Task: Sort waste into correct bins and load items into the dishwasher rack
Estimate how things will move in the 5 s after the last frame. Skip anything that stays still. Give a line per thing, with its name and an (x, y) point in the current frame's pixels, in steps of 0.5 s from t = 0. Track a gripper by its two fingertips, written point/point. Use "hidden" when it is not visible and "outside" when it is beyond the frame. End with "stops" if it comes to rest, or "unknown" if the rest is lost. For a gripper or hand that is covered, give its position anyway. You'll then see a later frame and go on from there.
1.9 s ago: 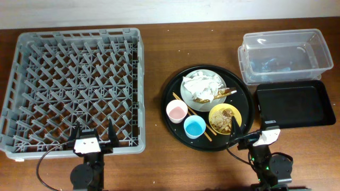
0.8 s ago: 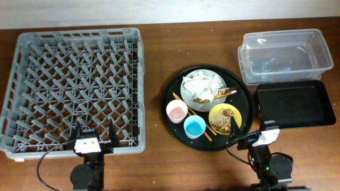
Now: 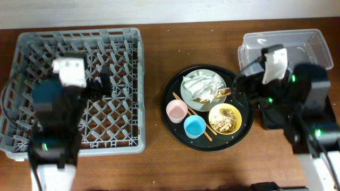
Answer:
crumpled white napkin: (202, 86) (202, 86) (202, 87) (200, 81) (215, 56) (263, 57) (273, 57) stops
gold-brown wrapper: (215, 96) (215, 96) (215, 96) (208, 88) (221, 64) (267, 71) (276, 72) (276, 72) hidden hidden (276, 72)
yellow bowl: (225, 119) (225, 119) (225, 119) (225, 119) (225, 119) (225, 119) (225, 119) (225, 119) (248, 100) (277, 77) (294, 86)
food scraps: (224, 120) (224, 120) (224, 120) (224, 120) (224, 120) (224, 120) (224, 120) (224, 120) (250, 104) (283, 84) (287, 103)
robot's left gripper: (70, 62)/(105, 64) (88, 66)/(117, 69) (98, 77)/(123, 79) stops
robot's right gripper: (228, 73)/(256, 63) (206, 70)/(230, 76) (198, 77)/(219, 88) (194, 84)/(209, 92) (234, 36)/(235, 37) (271, 24)/(289, 42) (229, 45)/(250, 47) (204, 110)/(217, 113) (214, 117)/(214, 117) (270, 69)/(270, 69) (300, 82)/(300, 82)

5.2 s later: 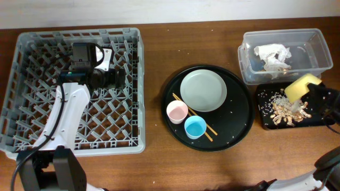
yellow bowl: (302, 88) (277, 74) (240, 113) (232, 120) stops
pink cup: (177, 111) (177, 111) (177, 111) (177, 111) (177, 111) (177, 111) (179, 69) (154, 61) (145, 61) (129, 66) (125, 107)
robot's left gripper: (99, 76)/(124, 78) (99, 76)/(124, 78) (99, 76)/(124, 78) (99, 76)/(124, 78) (99, 76)/(124, 78) (111, 76)/(134, 78) (132, 68)/(148, 72) (144, 61)/(143, 68) (149, 64)/(148, 69) (133, 58)/(138, 61) (112, 116)/(130, 116)
robot's right gripper: (309, 83)/(309, 83) (279, 73)/(279, 73) (216, 121)/(218, 121) (190, 86)/(199, 84) (172, 102)/(179, 100) (183, 109)/(188, 108) (198, 62)/(198, 62) (166, 58)/(166, 58) (148, 60)/(150, 57) (191, 46)/(201, 46) (199, 60)/(220, 61)

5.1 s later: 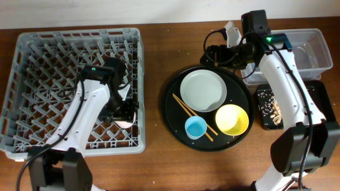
blue cup: (195, 127) (195, 127) (191, 113) (169, 56) (147, 63) (138, 60) (122, 90) (123, 91) stops
robot's left gripper: (114, 121)/(131, 122) (106, 71)/(134, 72) (108, 68)/(136, 69) (131, 54)/(136, 57) (158, 59)/(156, 60) (141, 59)/(144, 58) (112, 88)/(129, 91) (116, 58)/(142, 62) (106, 56)/(132, 54) (114, 61)/(140, 60) (138, 63)/(163, 66)
robot's right gripper: (200, 61)/(220, 62) (209, 93)/(227, 95) (203, 123)/(204, 123) (178, 53)/(178, 53) (156, 62)/(157, 61) (184, 50)/(194, 50) (199, 62)/(218, 67) (210, 76)/(227, 79) (194, 84)/(211, 85) (216, 111)/(224, 113) (225, 67)/(241, 72)

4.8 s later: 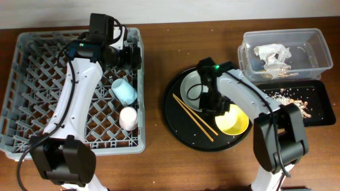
yellow bowl: (232, 120) (232, 120) (232, 121) (230, 123) (232, 113) (88, 30) (106, 41) (110, 49) (108, 44) (108, 36) (109, 36)
robot's left gripper: (114, 61)/(140, 60) (196, 96)/(215, 109) (214, 112)/(220, 118) (215, 105)/(226, 116) (222, 107)/(222, 107) (78, 22)/(78, 22) (98, 35)/(98, 35) (102, 40)/(102, 40) (100, 37)/(100, 37) (103, 34)/(120, 47) (67, 21)/(95, 17)
robot's right gripper: (207, 114)/(215, 115) (273, 58)/(293, 70) (273, 62)/(293, 74) (275, 64)/(295, 76) stops

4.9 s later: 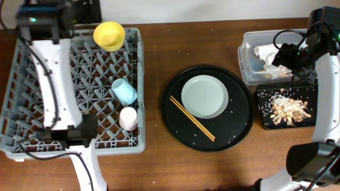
yellow bowl: (109, 36) (109, 36) (106, 36) (100, 34) (111, 43) (113, 44) (121, 47) hidden (120, 47) stops
robot's left gripper: (66, 9)/(99, 8) (88, 40)/(99, 37) (96, 37)/(96, 37) (94, 27)/(94, 27) (106, 35)/(106, 35) (109, 36)/(109, 36) (110, 33)/(122, 44) (129, 21)/(156, 30) (173, 59)/(193, 64) (187, 85)/(190, 86) (106, 26)/(106, 26)

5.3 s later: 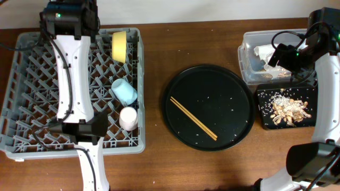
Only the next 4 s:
grey plate: hidden (78, 37) (87, 35) (94, 41) (99, 50) stops
robot's left gripper: (46, 29)/(46, 29) (74, 38)/(74, 38) (78, 33)/(78, 33) (76, 37)/(84, 39) (110, 40)/(134, 43) (178, 104)/(192, 101) (186, 98)/(189, 99) (184, 99)/(190, 99) (180, 101)/(192, 101)
robot's right gripper: (269, 63)/(296, 77) (270, 62)/(296, 76) (269, 63)/(296, 77) (269, 63)/(296, 77) (269, 64)/(296, 77) (268, 68)/(294, 82) (267, 71)/(294, 84) stops

